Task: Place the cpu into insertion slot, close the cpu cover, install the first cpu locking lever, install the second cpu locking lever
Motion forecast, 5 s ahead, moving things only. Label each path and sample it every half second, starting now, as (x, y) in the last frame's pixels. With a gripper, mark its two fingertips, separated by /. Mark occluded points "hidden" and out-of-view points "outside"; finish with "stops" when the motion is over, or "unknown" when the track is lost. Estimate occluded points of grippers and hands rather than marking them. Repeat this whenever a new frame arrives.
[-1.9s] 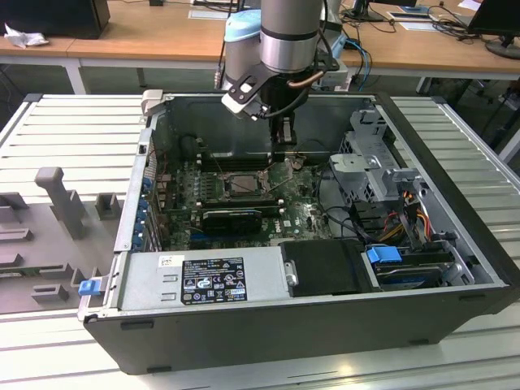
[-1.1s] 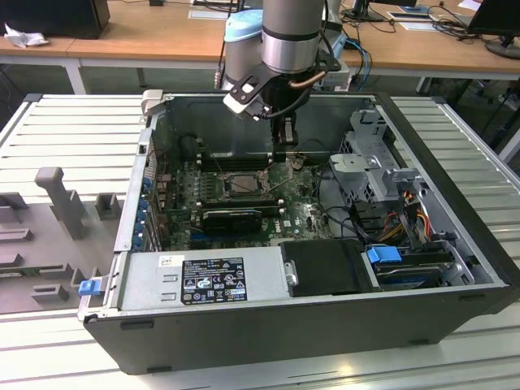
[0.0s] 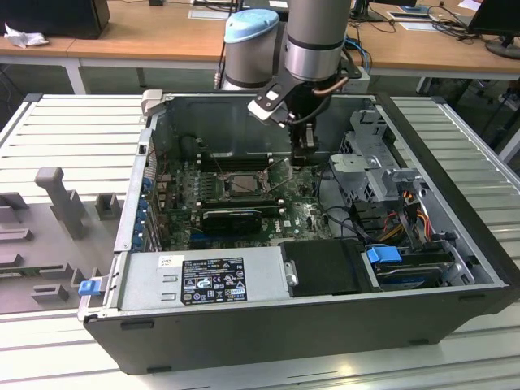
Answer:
gripper: (297, 166)/(297, 165) (302, 168)/(302, 168) (300, 170)/(300, 170) (297, 170)/(297, 170) (292, 171)/(292, 170) (288, 171)/(288, 171) stops

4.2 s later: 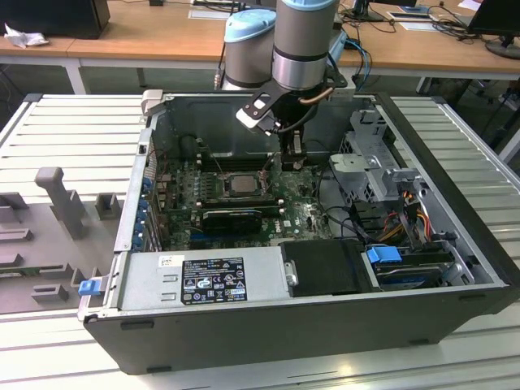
gripper: (286, 171)/(286, 171) (285, 171)/(285, 171) (284, 171)/(284, 171) (284, 171)/(284, 171) (284, 171)/(284, 171) (283, 171)/(283, 171) (282, 171)/(282, 171) (281, 171)/(281, 171) (277, 171)/(277, 171) stops

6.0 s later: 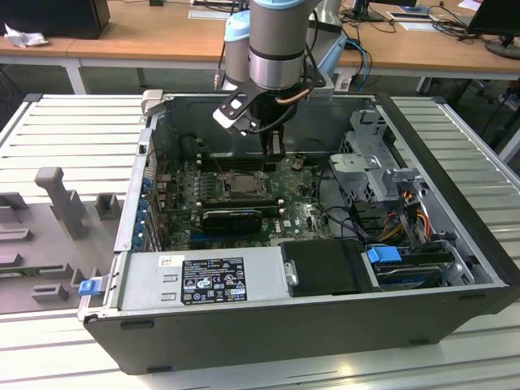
gripper: (269, 171)/(269, 171) (264, 172)/(264, 172) (258, 177)/(257, 177) (248, 177)/(248, 177) (244, 177)/(244, 177) (241, 177)/(241, 177) (241, 175)/(241, 175) (241, 174)/(241, 174) (241, 170)/(241, 170) (241, 166)/(241, 165) (241, 159)/(241, 159)

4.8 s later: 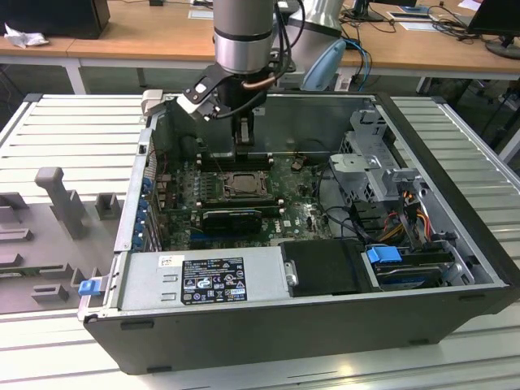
gripper: (241, 162)/(241, 162) (242, 155)/(242, 154) (242, 147)/(242, 147) stops

